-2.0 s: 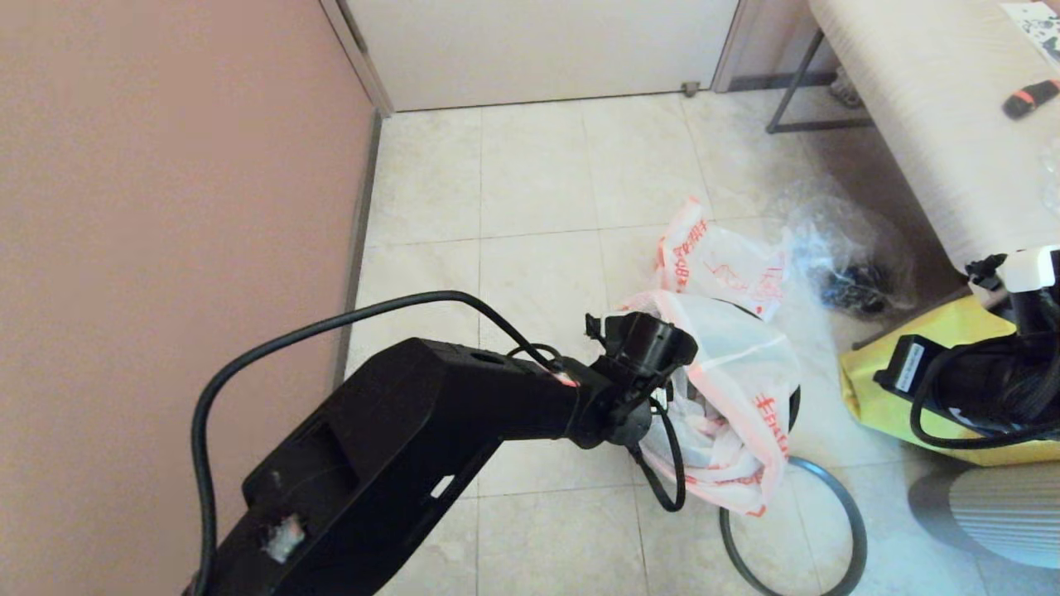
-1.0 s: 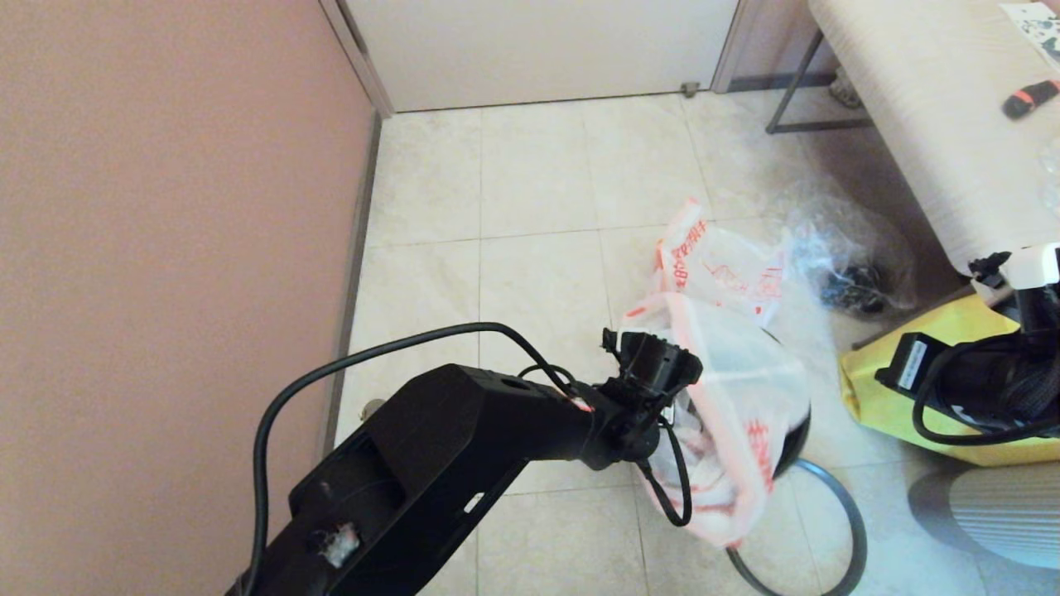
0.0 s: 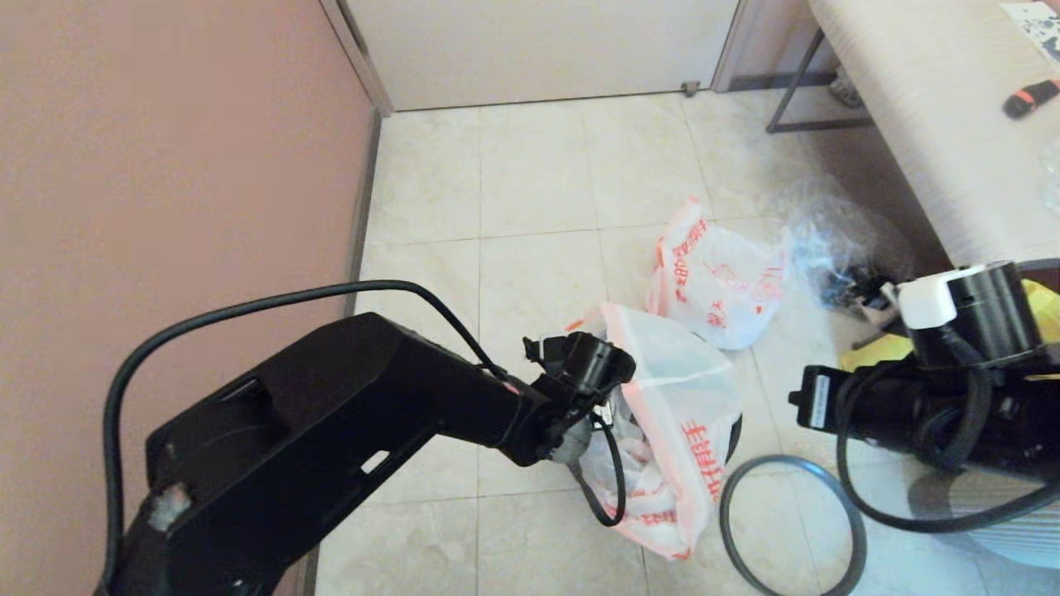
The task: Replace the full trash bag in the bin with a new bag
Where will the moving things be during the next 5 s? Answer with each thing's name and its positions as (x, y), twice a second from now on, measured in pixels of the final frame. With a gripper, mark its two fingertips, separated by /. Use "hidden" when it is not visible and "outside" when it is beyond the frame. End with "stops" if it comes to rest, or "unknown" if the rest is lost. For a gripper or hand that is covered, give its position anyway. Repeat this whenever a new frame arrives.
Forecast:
white plastic bag with red print: (653, 425) (608, 385) (598, 369) (602, 367) (604, 366) (606, 364) (602, 354) (601, 343) (603, 339) (604, 342) (611, 347)
round dark trash bin: (656, 414) (614, 373) (604, 360) (608, 361) (610, 362) (613, 363) (611, 357) (608, 350) (608, 346) (609, 349) (615, 354)
robot's left gripper: (570, 404)/(577, 404) (530, 375)/(536, 373) (535, 357)/(541, 355) (544, 361)/(549, 359) (542, 358)/(548, 356) (544, 358)/(550, 356) (541, 360)/(546, 357) (542, 363)/(547, 361) (542, 364)/(548, 362) stops
robot's right gripper: (795, 394)/(796, 394) (707, 424)/(709, 423) (669, 444)/(671, 444) (644, 450)/(646, 449) (636, 455)/(637, 455) (652, 439)/(654, 439) (677, 407)/(678, 407) (679, 375)/(680, 375) (691, 355)/(692, 355) (701, 354)/(702, 354) (707, 324)/(708, 324)

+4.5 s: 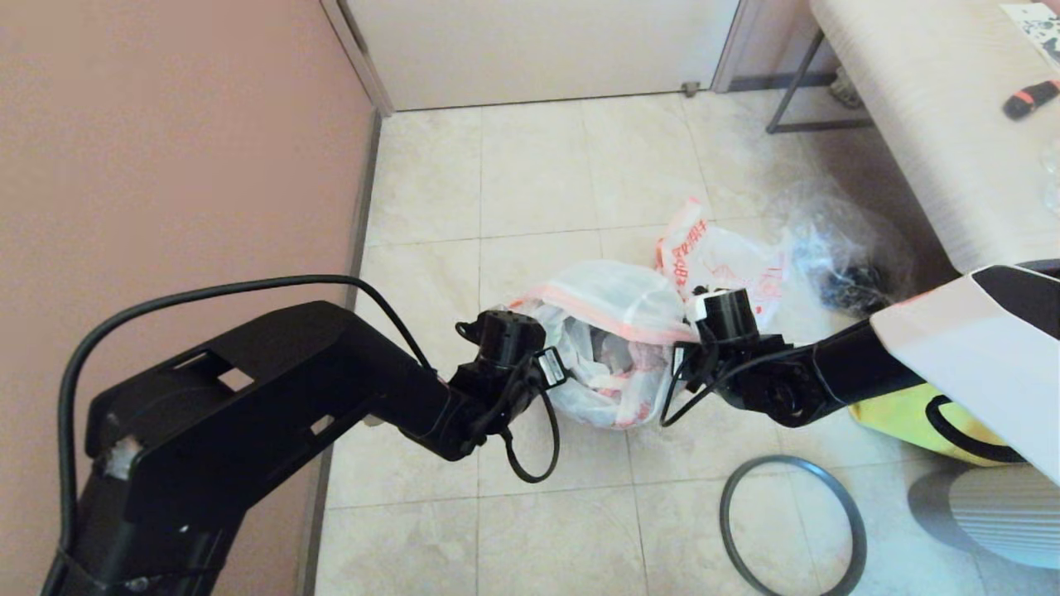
white plastic bag with red print: (605, 343) (611, 347) (618, 351) (623, 356) (626, 363) stops
round dark trash bin: (609, 349) (615, 354) (621, 359) (627, 363) (630, 368) stops
robot's right gripper: (701, 351)/(702, 351) (707, 321)/(708, 322) (710, 303)/(711, 303) (707, 292)/(708, 292) (697, 337)/(699, 337) (655, 358)/(656, 358) (657, 317)/(658, 317) (672, 285)/(673, 285) (683, 283)/(685, 283) (700, 306)/(701, 306) (706, 314)/(707, 315)

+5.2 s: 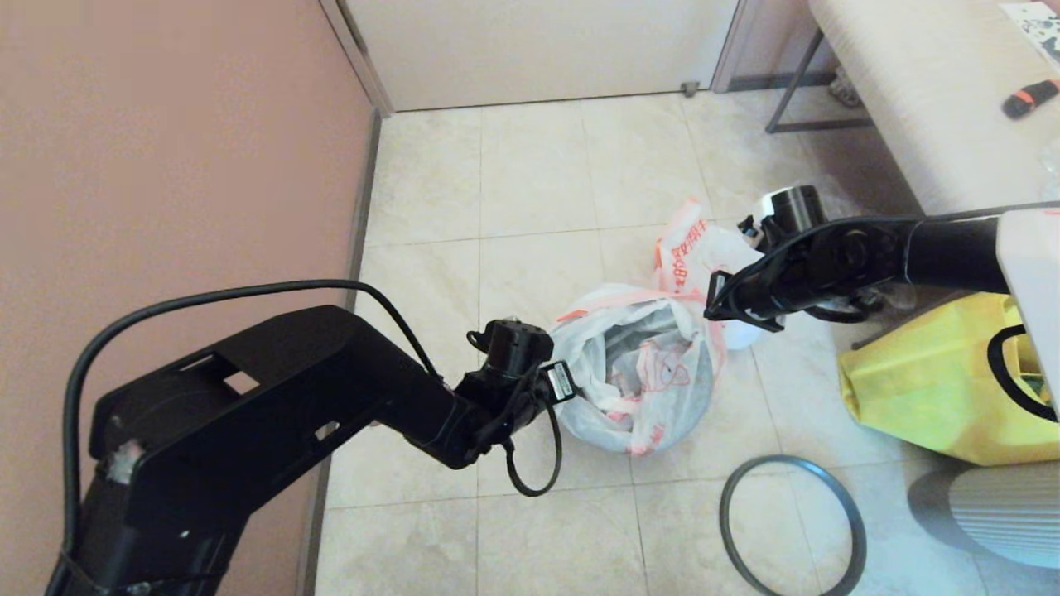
robot's left gripper: (553, 379)/(559, 377) (553, 377)/(559, 375) (553, 376)/(558, 374) (549, 373)/(554, 371) (548, 370)/(554, 368) (542, 376)/(564, 370) (526, 373)/(575, 362) (506, 317)/(539, 308) (495, 284)/(496, 284) (493, 277)/(494, 277) (482, 255)/(483, 255)
robot's right gripper: (709, 312)/(710, 312) (702, 306)/(703, 306) (714, 339)/(715, 339) (730, 352)/(731, 352) (738, 332)/(740, 332) (724, 331)/(736, 336) (684, 332)/(736, 337) (647, 320)/(685, 316) (626, 348)/(628, 347) (621, 379)/(622, 379) (618, 388)/(619, 387)

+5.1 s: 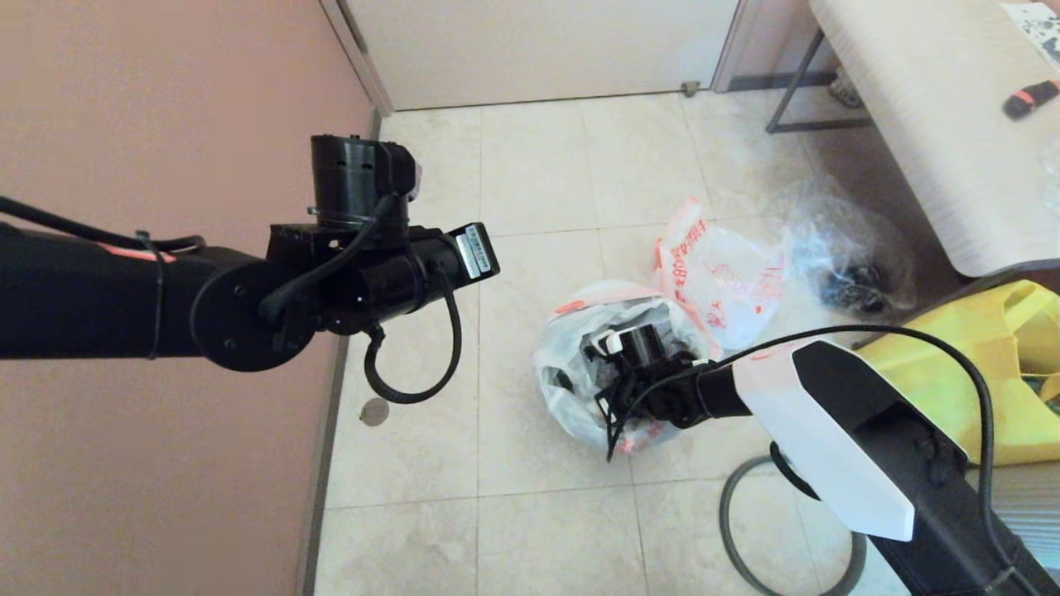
grey bin rim ring: (792, 530) (792, 530) (792, 530) (792, 530) (792, 530) (788, 522) (781, 506) (773, 490) (808, 417) (828, 350) (747, 359)
robot's left gripper: (481, 255)/(483, 254) (497, 246)/(498, 246) (519, 261)/(520, 261) (536, 290)/(538, 289) (549, 308)/(550, 308) (553, 310)/(555, 310) (557, 314)/(559, 314) (554, 298)/(556, 298) (525, 257)/(527, 256) (498, 241)/(500, 240) (486, 225)/(487, 225)
robot's right gripper: (616, 386)/(617, 385) (635, 386)/(636, 386) (865, 465)/(867, 465) (874, 446)/(875, 446) (845, 452)/(846, 452) (817, 474)/(833, 469) (811, 478)/(828, 472) (832, 471)/(836, 470) (888, 410)/(892, 409) (950, 311)/(955, 310) (833, 260)/(837, 258)

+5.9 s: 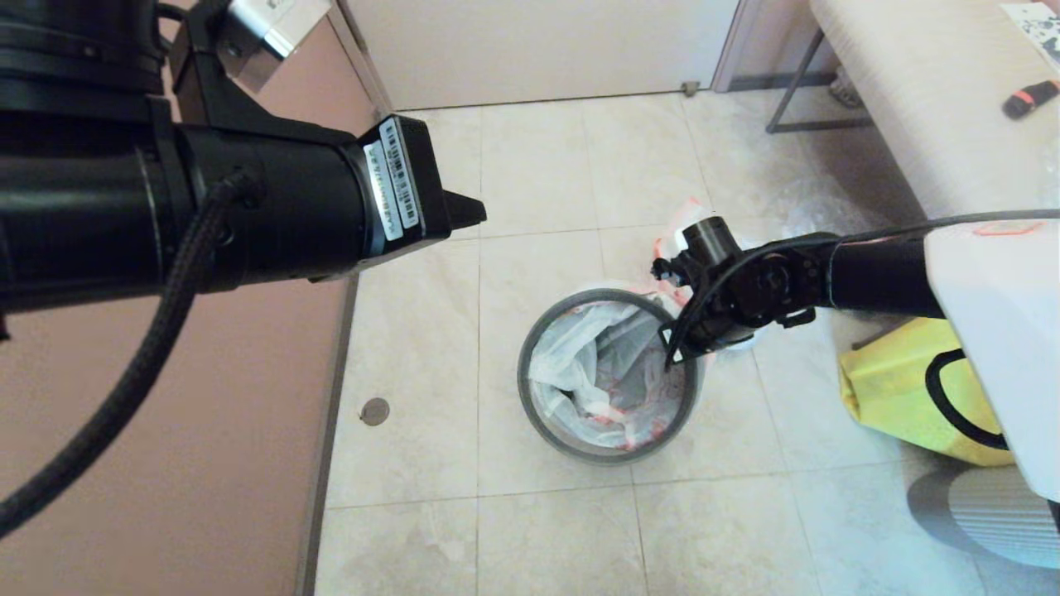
grey bin rim ring: (606, 376) (610, 375) (614, 368) (617, 358) (617, 353) (618, 354) (614, 359) (621, 358) (625, 362) stops
robot's left gripper: (480, 212)/(482, 211) (490, 222)/(492, 222) (490, 225)/(492, 225) (492, 225)/(494, 225) (501, 234)/(503, 233) (501, 234)/(503, 233) (502, 234)/(504, 234) (500, 232)/(502, 232) (498, 229)/(500, 228) (496, 227)/(498, 226) (497, 219)/(499, 218)
robot's right gripper: (686, 342)/(689, 341) (692, 340)/(696, 339) (696, 337)/(699, 337) (699, 330)/(703, 329) (700, 333)/(703, 332) (696, 335)/(699, 335) (696, 338)/(699, 338) (702, 335)/(705, 335) (708, 343)/(711, 342) (703, 342)/(706, 341) (697, 348)/(700, 348)

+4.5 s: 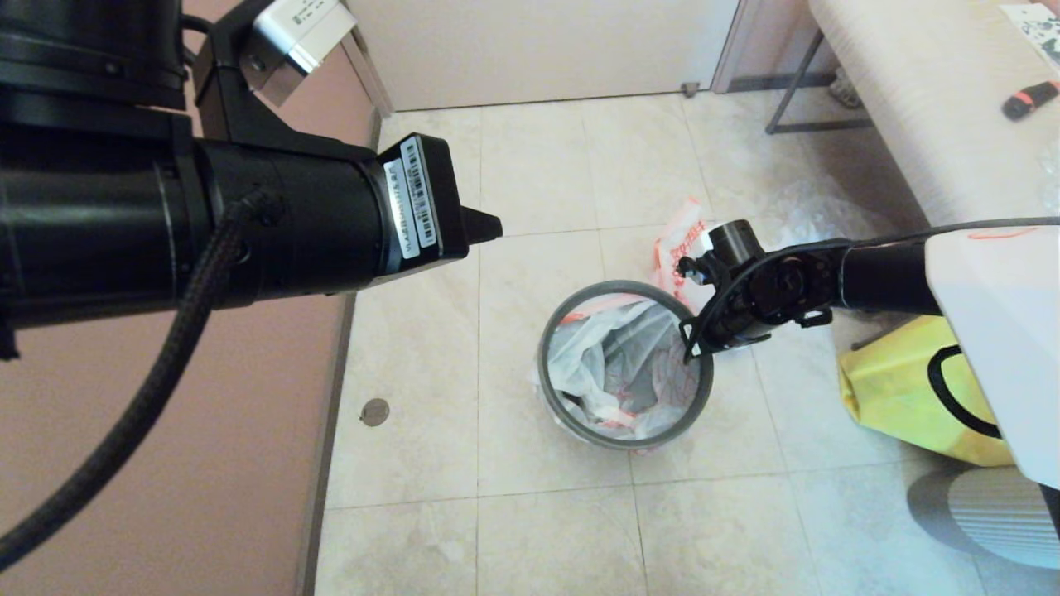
robot's left gripper: (496, 227)/(498, 226) (497, 220)/(499, 220) (496, 213)/(498, 213) (500, 232)/(502, 232) (529, 289)/(531, 288) (543, 339)/(544, 339) (539, 395)/(540, 395) (543, 411)/(544, 411) (526, 397)/(527, 397) (557, 401)/(558, 401) (566, 412)/(567, 412)
robot's right gripper: (703, 341)/(707, 340) (697, 348)/(700, 348) (687, 353)/(703, 348) (687, 355)/(734, 343) (699, 355)/(701, 355) (685, 377)/(685, 377) stops

